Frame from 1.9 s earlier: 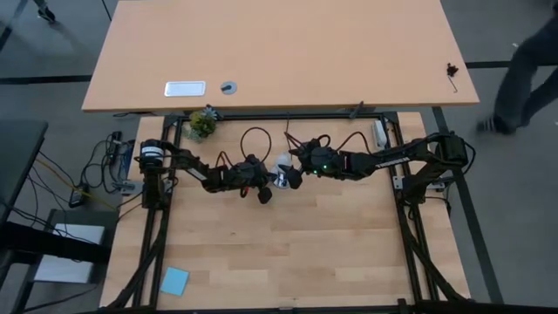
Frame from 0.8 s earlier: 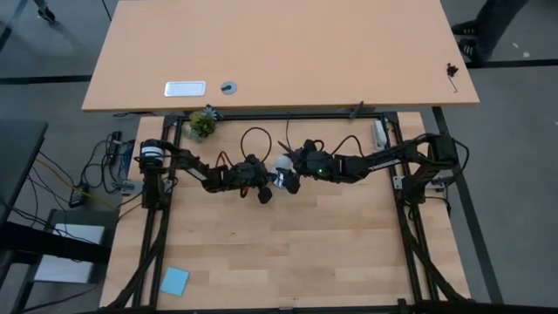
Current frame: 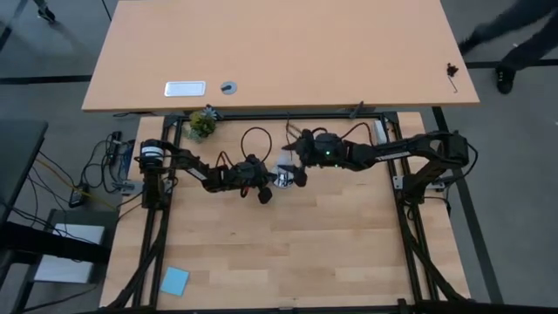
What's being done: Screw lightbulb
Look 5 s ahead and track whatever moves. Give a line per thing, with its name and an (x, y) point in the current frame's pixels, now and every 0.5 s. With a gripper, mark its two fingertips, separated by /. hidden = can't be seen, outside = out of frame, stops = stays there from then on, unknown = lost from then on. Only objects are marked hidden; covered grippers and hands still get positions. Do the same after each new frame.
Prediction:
robot's right gripper: (278, 166)/(282, 149) (286, 158)/(291, 139) (290, 157)/(294, 142) (284, 167)/(290, 150) (277, 172)/(285, 154) (279, 175)/(281, 161) (281, 172)/(281, 154) (283, 170)/(288, 152) (279, 172)/(284, 153) (282, 174)/(285, 158) (289, 175)/(284, 158)

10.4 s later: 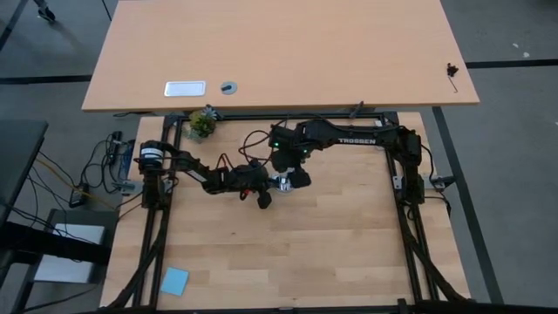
robot's right gripper: (287, 176)/(282, 161) (277, 172)/(285, 155) (280, 176)/(288, 161) (288, 175)/(282, 161) (288, 177)/(283, 160) (282, 171)/(289, 155) (277, 173)/(286, 159) (283, 174)/(281, 161) (282, 177)/(278, 162) (275, 178)/(277, 159) (278, 172)/(288, 157)

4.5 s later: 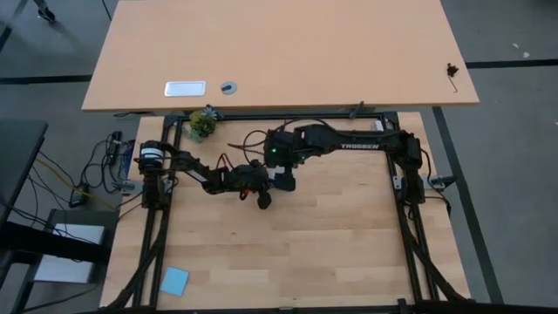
robot's right gripper: (275, 178)/(277, 159) (278, 172)/(288, 157) (279, 169)/(288, 155) (278, 171)/(288, 155) (281, 175)/(288, 159) (288, 177)/(280, 162) (280, 175)/(284, 156) (280, 175)/(290, 159) (287, 176)/(284, 161) (289, 179)/(284, 161) (293, 177)/(292, 158)

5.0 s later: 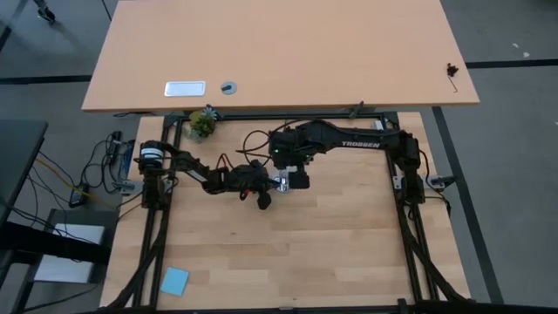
white lightbulb: (289, 169) (292, 170) (292, 171) (292, 172) (292, 172) (292, 172) (290, 170) (287, 167) (292, 161) (303, 162) (303, 164)
robot's right gripper: (292, 177)/(291, 158) (298, 172)/(296, 154) (308, 171)/(307, 164) (307, 176)/(307, 174) (298, 182)/(299, 179) (290, 181)/(294, 170) (285, 176)/(289, 163) (285, 173)/(288, 163) (291, 166)/(295, 157) (302, 168)/(308, 162) (304, 170)/(310, 166)

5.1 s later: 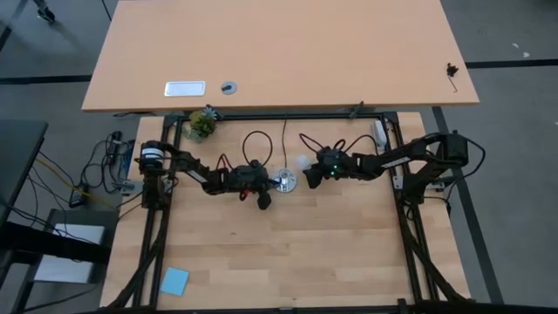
robot's left gripper: (279, 184)/(279, 184) (279, 184)/(279, 184) (279, 184)/(279, 184) (279, 183)/(279, 183) (278, 181)/(278, 182) (276, 178)/(276, 179) (275, 177)/(275, 177) (269, 178)/(269, 178) (253, 177)/(253, 177) (247, 178)/(247, 179) (239, 180)/(239, 180)
robot's right gripper: (303, 171)/(310, 166) (300, 172)/(309, 165) (300, 172)/(307, 164) (302, 165)/(305, 161) (304, 165)/(304, 164) (302, 172)/(302, 172) (304, 175)/(304, 175) (310, 178)/(310, 178) (317, 179)/(317, 179) (324, 180)/(324, 180) (333, 178)/(333, 177)

